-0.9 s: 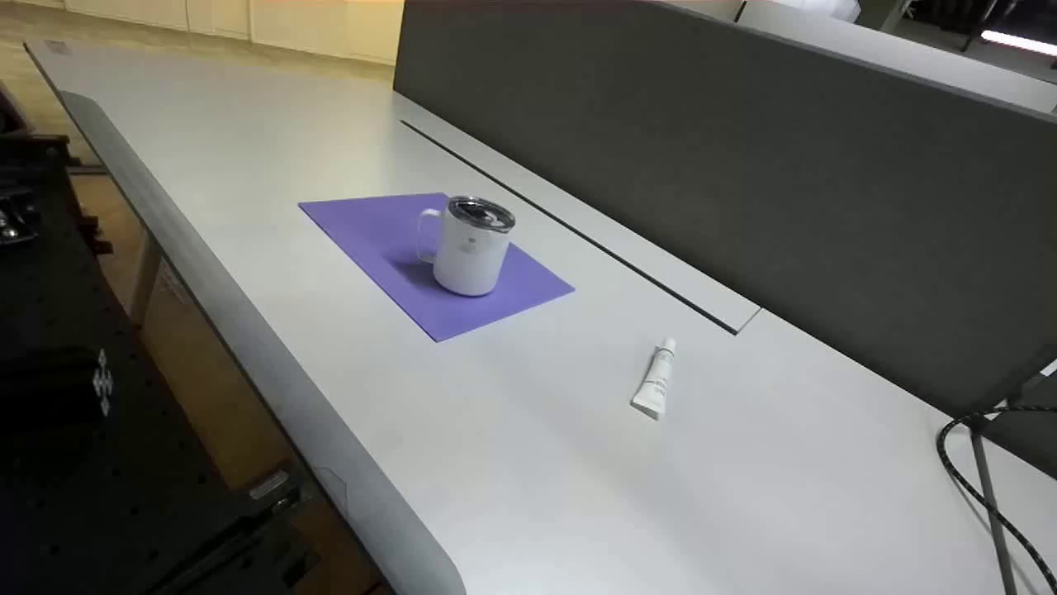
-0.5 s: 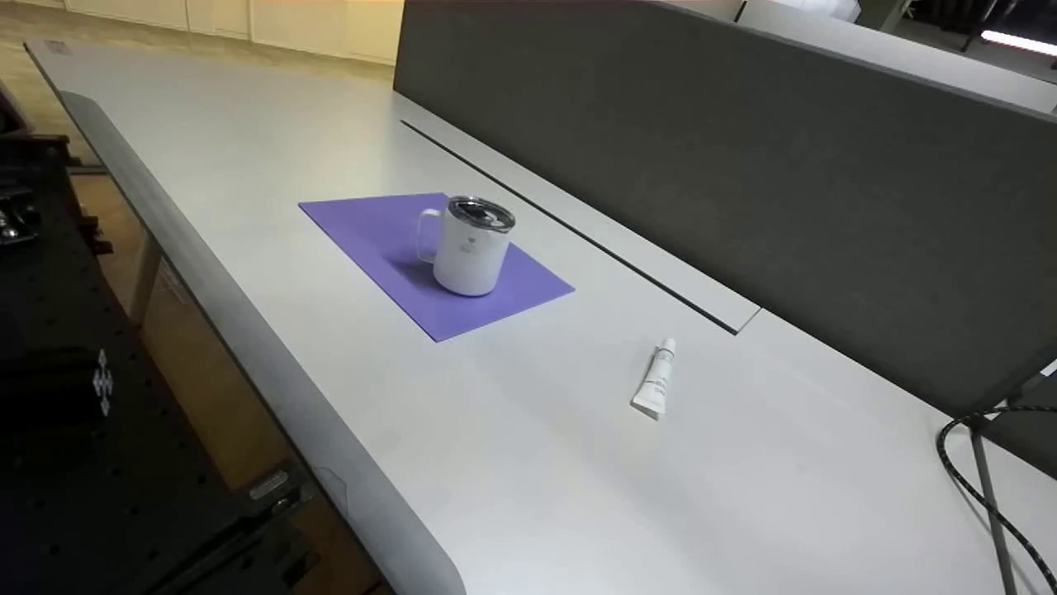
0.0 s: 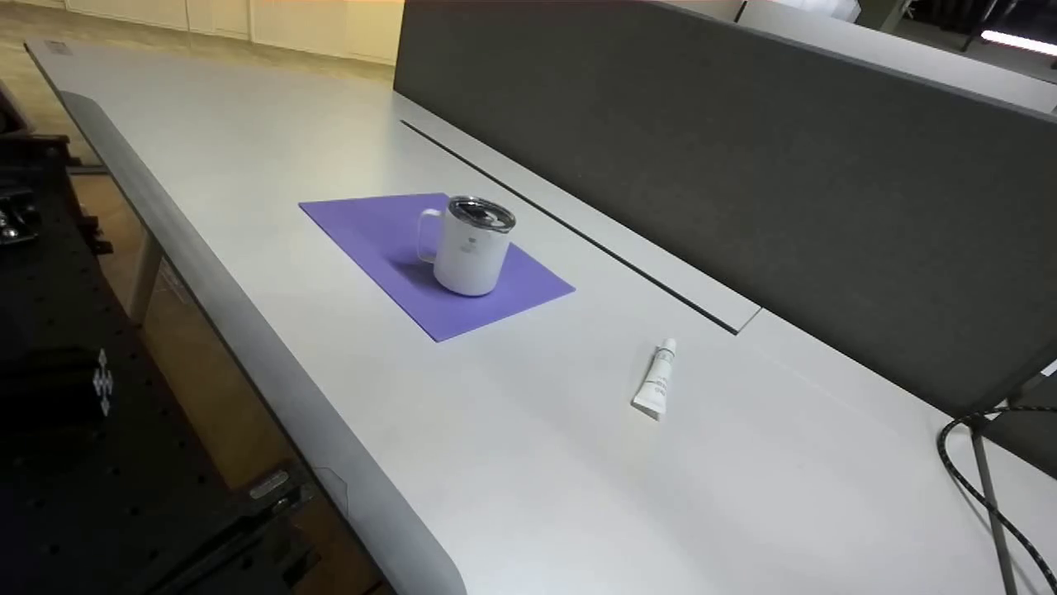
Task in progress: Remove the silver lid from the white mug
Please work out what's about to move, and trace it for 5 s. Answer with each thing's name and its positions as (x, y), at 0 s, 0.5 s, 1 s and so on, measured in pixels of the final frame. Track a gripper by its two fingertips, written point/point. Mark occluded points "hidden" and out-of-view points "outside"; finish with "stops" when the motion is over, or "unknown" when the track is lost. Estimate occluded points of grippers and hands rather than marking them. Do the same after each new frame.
black two-finger robot gripper: outside outside outside outside (517, 129)/(533, 137) (496, 158)/(504, 163) (481, 186)/(486, 189) (474, 205)/(479, 208) stops

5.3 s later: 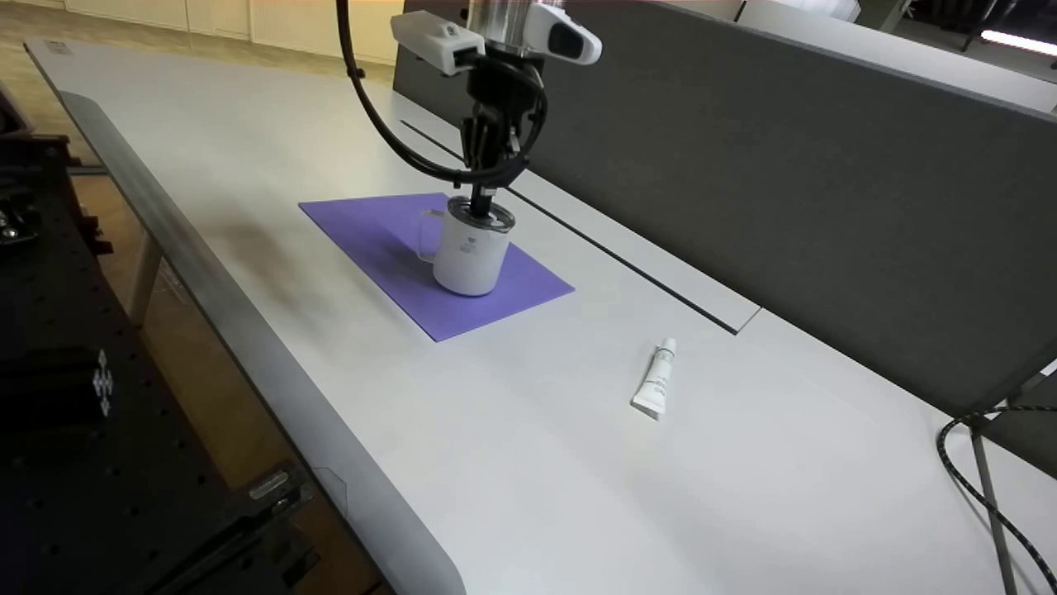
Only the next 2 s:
black two-finger robot gripper: (476, 213)/(481, 217) (486, 198)/(491, 201) (499, 156)/(517, 166) (511, 112)/(543, 129) (522, 74)/(566, 98)

